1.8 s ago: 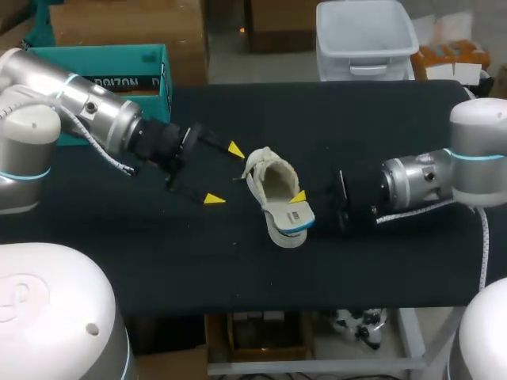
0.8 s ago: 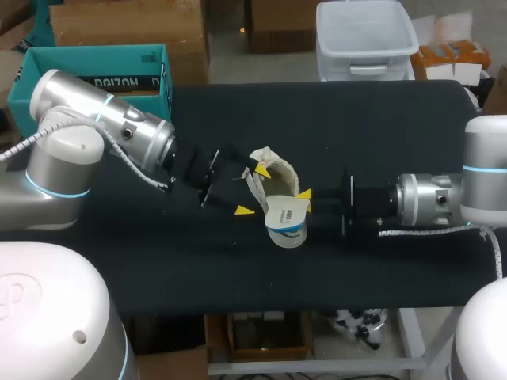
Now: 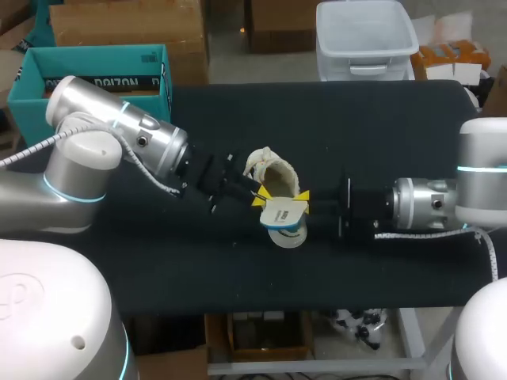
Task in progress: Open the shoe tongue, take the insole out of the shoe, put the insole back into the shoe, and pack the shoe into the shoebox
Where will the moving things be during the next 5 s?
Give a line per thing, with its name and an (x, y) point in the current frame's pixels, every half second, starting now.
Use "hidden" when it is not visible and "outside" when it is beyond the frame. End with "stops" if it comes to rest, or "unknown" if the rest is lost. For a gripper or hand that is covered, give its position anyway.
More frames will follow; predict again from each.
white insole with blue underside: (282, 209) (283, 207) (283, 205) (283, 204) (281, 204) (283, 204) (284, 204) (283, 204) (283, 203) (285, 203) (286, 198)
robot's left gripper: (266, 197) (267, 196) (271, 187) (269, 189) (265, 189) (265, 191) (270, 195) (266, 193) (268, 194) stops

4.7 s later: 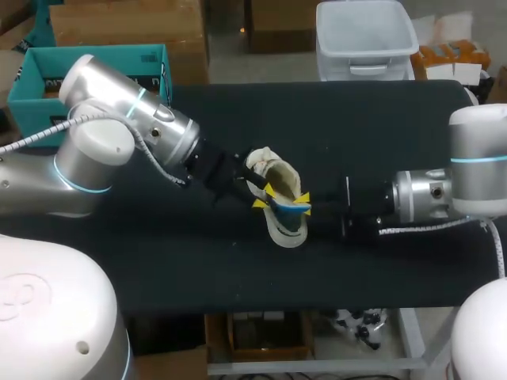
robot's left gripper: (269, 197) (269, 191) (272, 192) (275, 194) (282, 200) (282, 200) (278, 200) (280, 204) (275, 201) stops

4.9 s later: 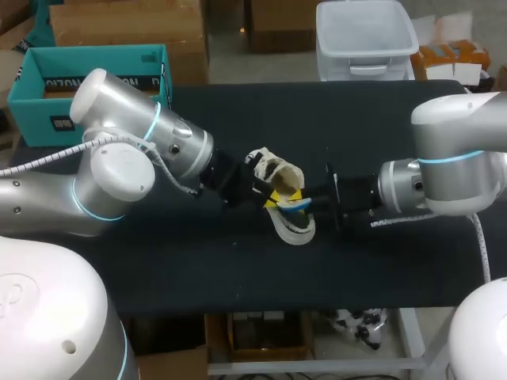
robot's left gripper: (275, 199) (277, 201) (279, 202) (282, 202) (279, 201) (280, 202) (278, 202) (265, 188) (247, 173) (237, 169) (223, 166)
robot's right gripper: (295, 205) (300, 212) (305, 212) (302, 209) (299, 207) (302, 212) (301, 210) (300, 223) (296, 221) (295, 212) (292, 220)

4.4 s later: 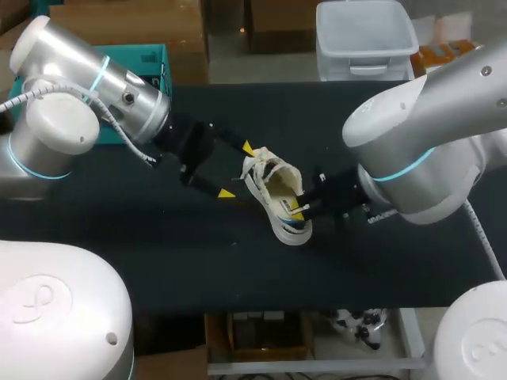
robot's left gripper: (239, 171) (225, 165) (212, 169) (202, 168) (189, 183) (192, 183) (220, 186) (233, 187) (248, 198) (252, 195) (256, 189)
robot's right gripper: (297, 213) (292, 218) (292, 224) (299, 213) (330, 198) (343, 191) (355, 182) (372, 178) (389, 173) (407, 162) (424, 159)

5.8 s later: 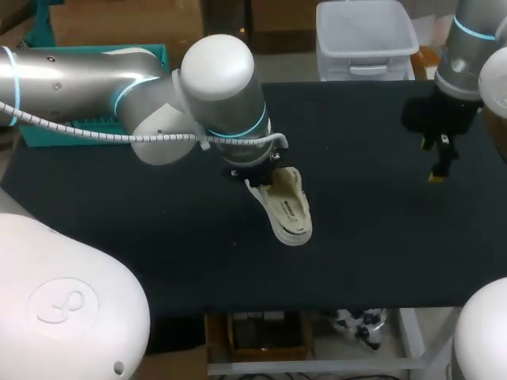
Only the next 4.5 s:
black and white canvas shoe: (278, 196) (276, 194) (262, 173) (240, 145) (186, 83) (115, 41) (84, 49) (79, 74) (90, 97) (92, 102)
white insole with blue underside: (280, 198) (277, 197) (261, 177) (238, 149) (184, 88) (114, 49) (84, 57) (79, 81) (90, 102) (92, 106)
robot's left gripper: (262, 183) (264, 175) (251, 149) (231, 116) (170, 46) (99, 3) (72, 20) (70, 47) (86, 75) (92, 66)
robot's right gripper: (430, 160) (417, 161) (393, 156) (389, 160) stops

